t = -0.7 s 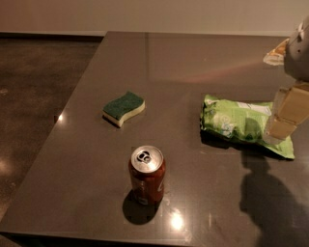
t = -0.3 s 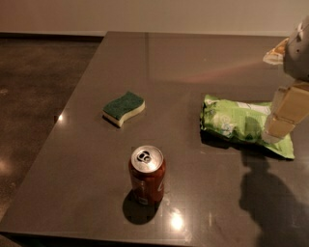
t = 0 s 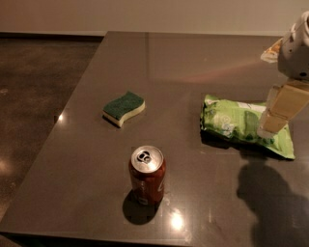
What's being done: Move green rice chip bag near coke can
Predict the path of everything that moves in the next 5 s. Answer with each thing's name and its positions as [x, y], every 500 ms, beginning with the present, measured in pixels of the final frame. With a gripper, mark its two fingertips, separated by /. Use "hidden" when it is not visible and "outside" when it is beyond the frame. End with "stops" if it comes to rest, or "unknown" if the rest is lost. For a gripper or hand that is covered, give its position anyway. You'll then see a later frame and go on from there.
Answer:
green rice chip bag: [248, 124] [248, 124] [248, 124] [248, 124] [248, 124] [247, 124] [246, 123] [243, 124] [237, 138] [232, 151] [228, 158]
robot gripper: [264, 135]/[263, 58] [253, 127]/[257, 59] [247, 128]/[252, 66] [245, 132]/[248, 75] [245, 136]/[246, 81] [241, 133]/[241, 95] [238, 130]/[238, 103] [235, 130]/[234, 108] [231, 142]/[226, 120] [228, 156]/[220, 133] [224, 162]/[216, 137]

